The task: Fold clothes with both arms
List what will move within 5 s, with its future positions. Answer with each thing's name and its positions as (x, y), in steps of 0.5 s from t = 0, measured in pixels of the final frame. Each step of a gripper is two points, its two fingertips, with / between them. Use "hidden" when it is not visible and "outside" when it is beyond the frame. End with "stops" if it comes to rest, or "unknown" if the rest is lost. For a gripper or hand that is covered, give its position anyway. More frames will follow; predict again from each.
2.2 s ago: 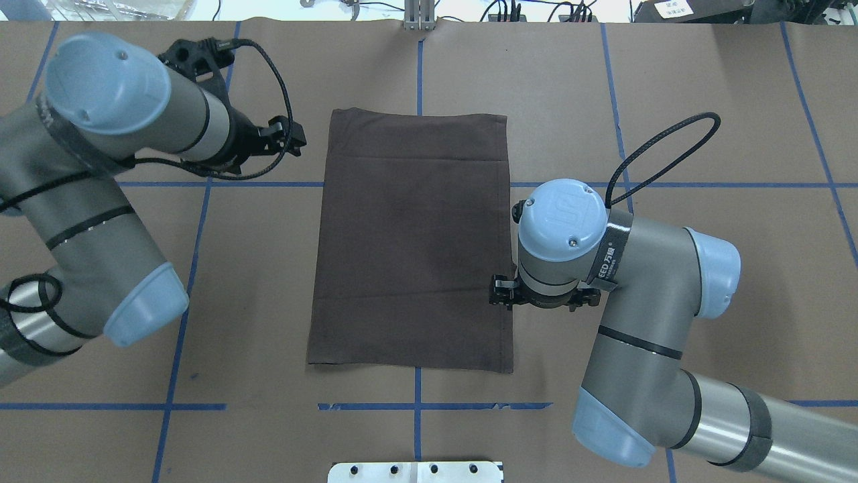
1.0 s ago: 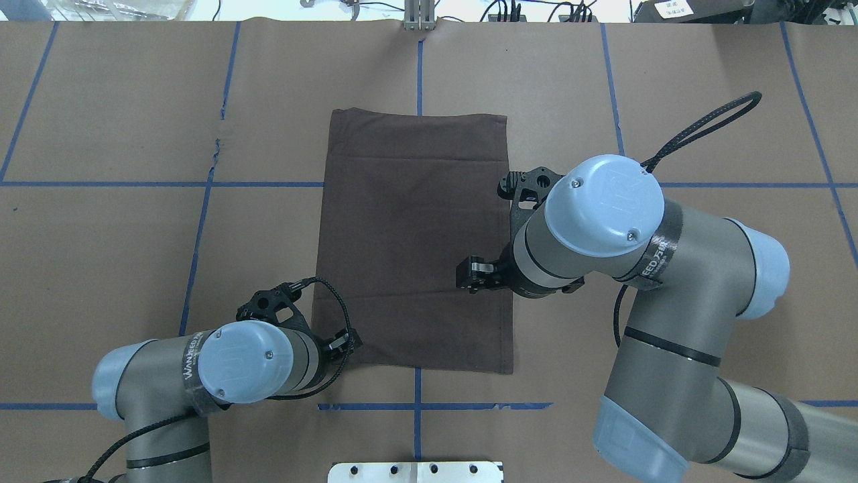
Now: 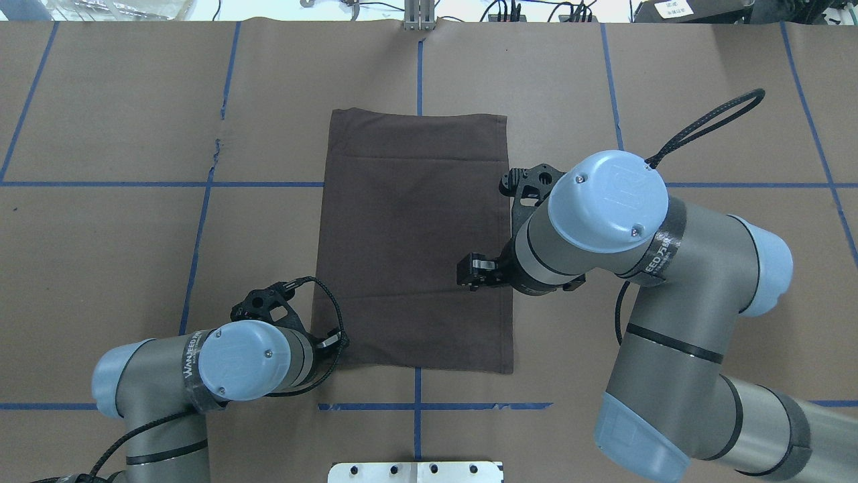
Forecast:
dark brown cloth: (413, 243) (412, 244) (412, 244) (413, 245) (413, 245) (413, 246) (413, 246) (413, 247) (413, 247) (413, 247) (404, 273)
robot's left gripper: (303, 366)/(336, 347) (316, 357)/(322, 354) (322, 350)/(324, 349) (323, 349)/(325, 348) (323, 349)/(325, 348) (324, 349)/(326, 348) (324, 348)/(327, 347) (323, 346)/(325, 345) (323, 345)/(325, 344) (324, 346)/(326, 345) (326, 391)/(328, 390)
robot's right gripper: (474, 285)/(534, 288) (476, 283)/(535, 287) (479, 286)/(538, 291) (462, 321)/(518, 343) (460, 334)/(504, 368) (464, 341)/(503, 377) (469, 345)/(506, 380) (472, 351)/(495, 372) (475, 351)/(476, 352) (472, 347)/(473, 349) (480, 372)/(481, 373)

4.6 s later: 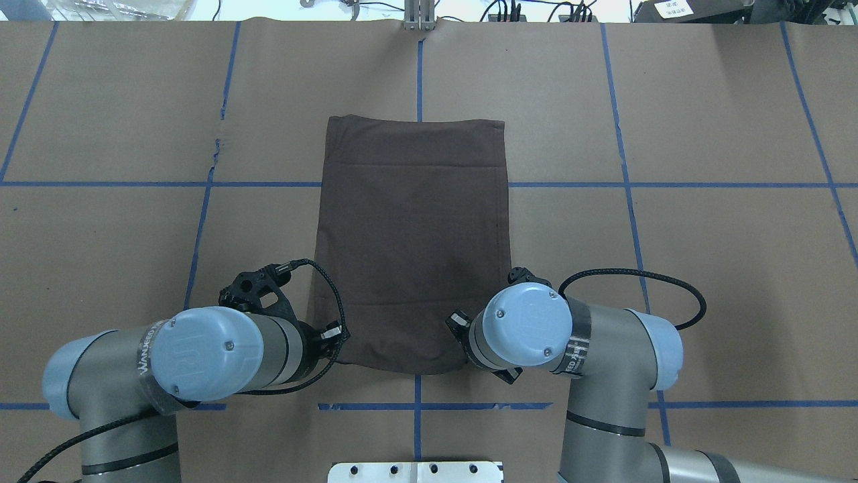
dark brown cloth: (413, 247) (401, 281) (393, 297) (394, 273) (394, 249) (394, 229) (393, 220) stops
robot's left gripper: (325, 349)/(327, 348) (322, 409)/(325, 408) (321, 421)/(324, 420) (305, 295)/(308, 293) (303, 240)/(305, 239) (306, 193)/(309, 191) (256, 118)/(286, 104) (221, 105)/(265, 89) (57, 82)/(111, 83) outside outside
robot's right gripper: (472, 350)/(474, 352) (482, 380)/(483, 381) (480, 360)/(482, 362) (463, 276)/(465, 277) (444, 216)/(446, 218) (435, 176)/(436, 177) (448, 113)/(468, 128) (480, 70)/(520, 96) (658, 73)/(708, 85) outside outside

